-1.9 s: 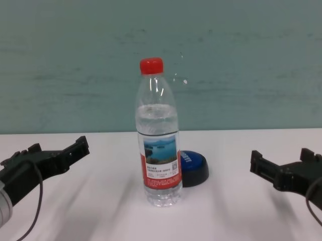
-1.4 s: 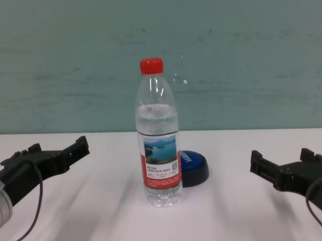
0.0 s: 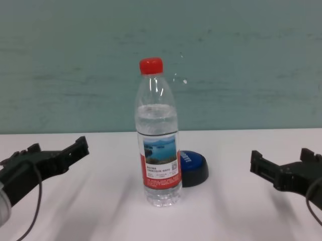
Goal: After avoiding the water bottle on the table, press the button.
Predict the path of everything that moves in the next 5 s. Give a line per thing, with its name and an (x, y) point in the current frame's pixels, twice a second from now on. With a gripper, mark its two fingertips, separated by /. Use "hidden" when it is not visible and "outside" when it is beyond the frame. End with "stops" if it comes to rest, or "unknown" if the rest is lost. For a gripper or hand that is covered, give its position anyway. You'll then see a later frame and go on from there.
robot's left gripper: (17, 140)/(65, 146) outside/(50, 156) outside/(44, 176) outside/(48, 189) (3, 145)/(53, 173) (34, 140)/(79, 166) (59, 143)/(100, 169) (73, 137)/(112, 162) (83, 136)/(122, 160) (86, 137)/(124, 161) (86, 136)/(124, 161)

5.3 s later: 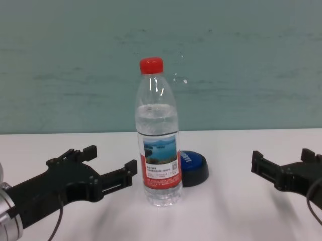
robot's left gripper: (88, 136)/(126, 161) (84, 138)/(123, 167) (62, 141)/(104, 174) (28, 146)/(72, 182) outside/(19, 188) outside outside/(4, 140) outside/(23, 121) (20, 82)/(50, 108) (54, 86)/(82, 109) (82, 94)/(108, 116)

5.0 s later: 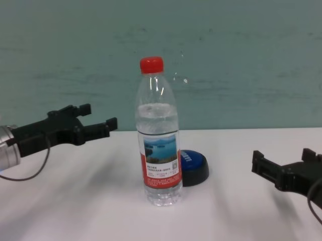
robot's left gripper: (82, 94)/(108, 116) (102, 98)/(127, 120) (110, 102)/(135, 124) (106, 106)/(131, 128) (103, 109)/(128, 130) (84, 109)/(111, 129) (47, 106)/(81, 125) (15, 103)/(58, 121) (18, 104)/(65, 123) (50, 116)/(96, 137) (73, 136)/(120, 160)

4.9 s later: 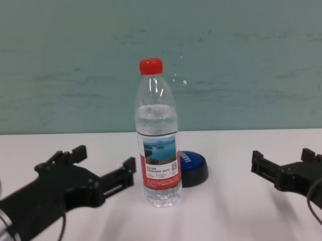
robot's left gripper: (71, 132)/(117, 155) (74, 148)/(121, 174) (64, 152)/(113, 180) (43, 153)/(94, 183) (30, 159)/(80, 187) (31, 163)/(80, 191) stops
robot's right gripper: (252, 151)/(297, 150) (252, 151)/(297, 150) (252, 151)/(297, 150) (252, 151)/(297, 150) (252, 151)/(297, 150) (252, 151)/(297, 150) (252, 151)/(297, 150) (252, 151)/(297, 150) (251, 148)/(296, 147) (247, 132)/(292, 128) (240, 117)/(284, 109)

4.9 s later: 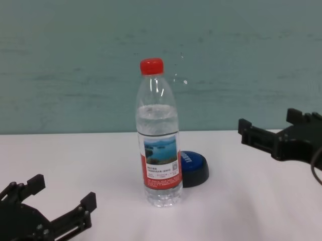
robot's right gripper: (241, 119)/(285, 111) (239, 121)/(282, 108) (240, 149)/(278, 130) (242, 167)/(279, 147) (245, 169)/(282, 152) (256, 169)/(293, 153) (273, 163)/(310, 148) (272, 161)/(308, 146) (271, 149)/(307, 136) (261, 120)/(294, 109) (232, 102)/(263, 92)

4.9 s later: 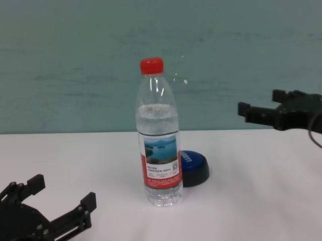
robot's right gripper: (238, 104)/(269, 94) (215, 100)/(245, 90) (207, 107)/(236, 97) (200, 116)/(228, 106) (194, 126)/(222, 115) (190, 132)/(217, 122) (187, 138)/(213, 127) (186, 145)/(212, 134) (183, 144)/(210, 133) (184, 127)/(211, 117) (196, 112)/(224, 102)

